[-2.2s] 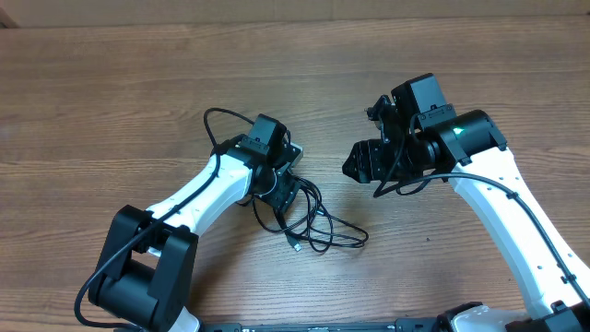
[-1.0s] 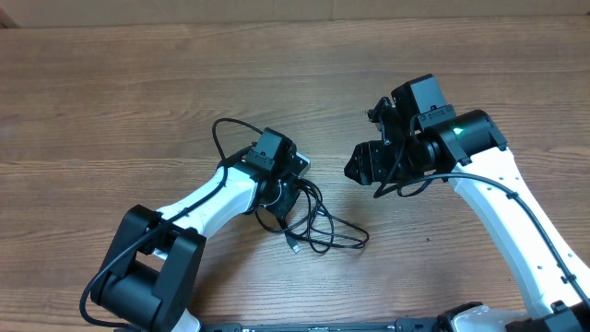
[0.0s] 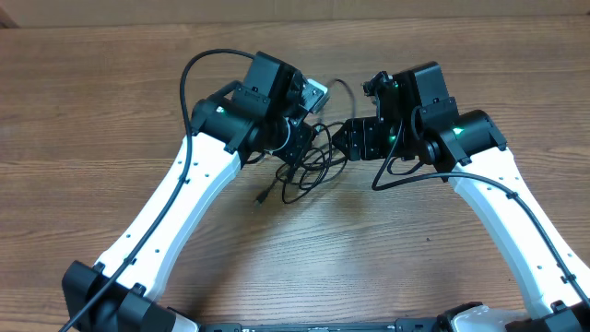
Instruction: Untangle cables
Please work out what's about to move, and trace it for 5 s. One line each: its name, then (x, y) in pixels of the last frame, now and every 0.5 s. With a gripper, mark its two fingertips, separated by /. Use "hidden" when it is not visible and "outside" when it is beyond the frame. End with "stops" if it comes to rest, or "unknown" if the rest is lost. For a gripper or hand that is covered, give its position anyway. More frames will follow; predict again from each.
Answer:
black cable with large plug: (318, 152) (323, 146) (335, 143) (363, 154) (326, 162) (322, 147) (326, 143) (309, 158) (292, 174) (283, 185) (277, 194)
thin black cable: (310, 168) (316, 159) (329, 153) (355, 160) (325, 168) (323, 158) (327, 155) (306, 167) (285, 180) (274, 190) (265, 199)
coiled black cable with silver plug: (308, 162) (310, 157) (323, 153) (361, 156) (323, 163) (321, 154) (325, 151) (303, 160) (283, 169) (278, 178) (273, 186)
robot's left gripper: (307, 140)/(307, 140) (320, 125)/(321, 125) (319, 115)/(319, 116) (188, 89)/(188, 89) (208, 102)/(208, 102) (269, 121)/(274, 122) (283, 132)/(302, 133) (281, 132)/(286, 133) (223, 127)/(228, 127) (228, 149)/(249, 147) (267, 177)/(290, 185)
robot's right gripper: (336, 141)/(365, 138) (335, 137)/(364, 134) (364, 121)/(364, 121) (423, 120)/(423, 120) (323, 142)/(323, 142) (326, 94)/(326, 94) (328, 82)/(328, 82) (342, 75)/(342, 75) (491, 74)/(491, 74) (406, 127)/(430, 136) (396, 125)/(427, 138)

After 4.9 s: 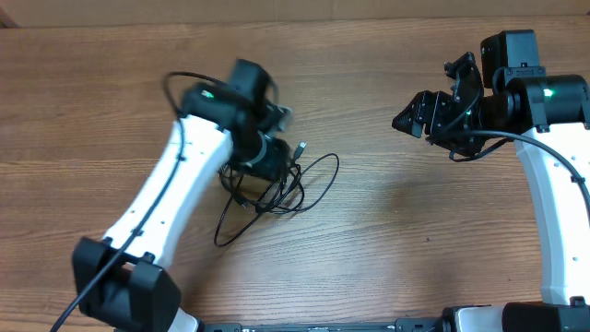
black cable with large plug: (277, 194) (277, 194) (281, 148) (339, 106) (338, 116) (332, 124) (312, 121) (329, 125) (340, 132) (336, 134) (323, 127)
thin black cable: (265, 199) (265, 199) (272, 161) (336, 120) (333, 134) (326, 146) (304, 146) (322, 155) (331, 163) (326, 164) (312, 159)
coiled black cable with silver plug: (273, 184) (273, 186) (275, 155) (336, 113) (333, 124) (325, 134) (300, 136) (320, 148) (332, 151) (328, 148) (313, 144)
robot's left gripper: (262, 169)/(284, 175) (276, 196)/(283, 199) (304, 113)/(305, 113) (326, 70)/(326, 70) (344, 76)/(345, 76) (314, 83)/(314, 83) (304, 75)/(304, 75) (338, 78)/(338, 78) (310, 69)/(311, 69) (305, 68)/(306, 68) (300, 65)/(301, 66)
robot's right gripper: (396, 125)/(427, 138) (396, 125)/(427, 138) (395, 122)/(427, 133) (368, 102)/(399, 104) (338, 94)/(363, 86) (395, 81)/(395, 81) (364, 96)/(375, 93) (346, 77)/(357, 69) (358, 96)/(358, 96) (360, 99)/(360, 99) (351, 97)/(353, 96)

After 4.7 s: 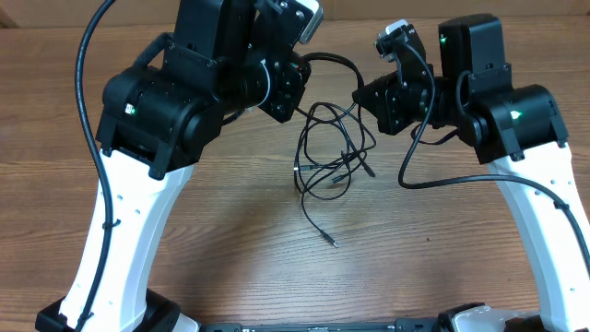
black cable with large plug: (336, 134) (313, 123) (312, 118) (323, 134) (389, 106) (373, 78) (355, 88) (359, 108) (386, 122) (429, 157) (455, 171)
thin black cable: (326, 164) (303, 156) (299, 152) (311, 166) (355, 152) (380, 155) (383, 156) (383, 159) (382, 160) (378, 167) (376, 170)
coiled black cable with silver plug: (329, 148) (302, 141) (298, 138) (310, 152) (371, 134) (364, 129) (355, 136) (354, 143) (359, 142) (378, 139) (385, 138)
robot's left gripper: (303, 67)/(304, 67) (299, 66)/(300, 66) (313, 64)/(314, 65) (314, 65)/(319, 67) (287, 77)/(287, 77) (301, 78)/(313, 84) (317, 83)/(332, 91) (318, 60)/(339, 70) (288, 83)/(305, 89) (276, 90)/(294, 95) (274, 98)/(291, 103)
robot's right gripper: (357, 95)/(357, 95) (344, 96)/(355, 88) (340, 98)/(359, 85) (351, 95)/(351, 95) (416, 43)/(416, 43) (403, 6)/(403, 6) outside outside (481, 4)/(481, 4) outside outside

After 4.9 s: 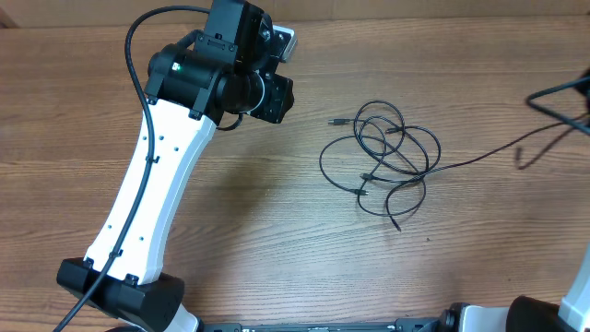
black cable with large plug: (452, 168) (479, 188) (493, 199) (493, 199) (493, 199) (491, 198) (490, 198) stops
robot's right gripper: outside (556, 78)/outside (463, 111)/(503, 137) (415, 140)/(439, 151) (415, 151)/(437, 164) (410, 154)/(430, 166) (409, 150)/(425, 160) (408, 153)/(426, 165) (407, 142)/(425, 154) (405, 149)/(420, 158) (408, 146)/(417, 152)

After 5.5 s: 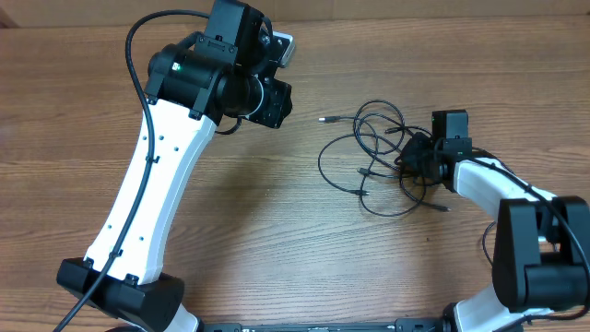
black cable with large plug: (485, 193) (471, 172) (457, 151) (474, 148) (510, 157) (528, 156) stops
thin black cable: (374, 172) (374, 170) (373, 168) (374, 169) (377, 171) (379, 172) (379, 172) (379, 172) (377, 172) (372, 166) (400, 110)
coiled black cable with silver plug: (383, 136) (385, 136) (387, 136) (388, 136) (388, 136) (388, 136) (388, 136) (388, 136) (388, 136) (387, 135) (396, 134)
robot's left gripper: (272, 104)/(290, 109) (272, 104)/(290, 109) (272, 104)/(290, 109) (272, 104)/(290, 109) (272, 104)/(290, 109) (261, 105)/(280, 109) (198, 144)/(217, 143) (203, 165)/(219, 164) (159, 181)/(177, 177) (148, 174)/(172, 168) (147, 167)/(176, 159)
robot's right gripper: (407, 151)/(414, 156) (409, 148)/(409, 148) (447, 61)/(447, 61) (580, 75)/(580, 75) outside (524, 101)/(553, 127) (432, 151)/(465, 164) (415, 174)/(442, 185) (404, 185)/(424, 194) (403, 175)/(403, 175) (440, 21)/(440, 21)

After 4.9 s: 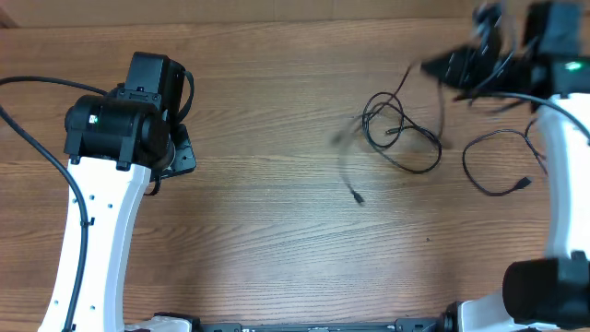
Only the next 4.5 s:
thin black cable: (392, 125) (433, 51) (475, 65) (566, 123) (550, 139) (543, 145) stops
robot's left gripper: (147, 169)/(175, 161) (158, 150)/(191, 139) (165, 152)/(197, 142) stops
robot's right gripper: (428, 55)/(428, 55) outside outside outside outside (575, 35)/outside (422, 70)/(464, 78) (363, 99)/(400, 106) (355, 119)/(393, 125) (343, 123)/(387, 126)

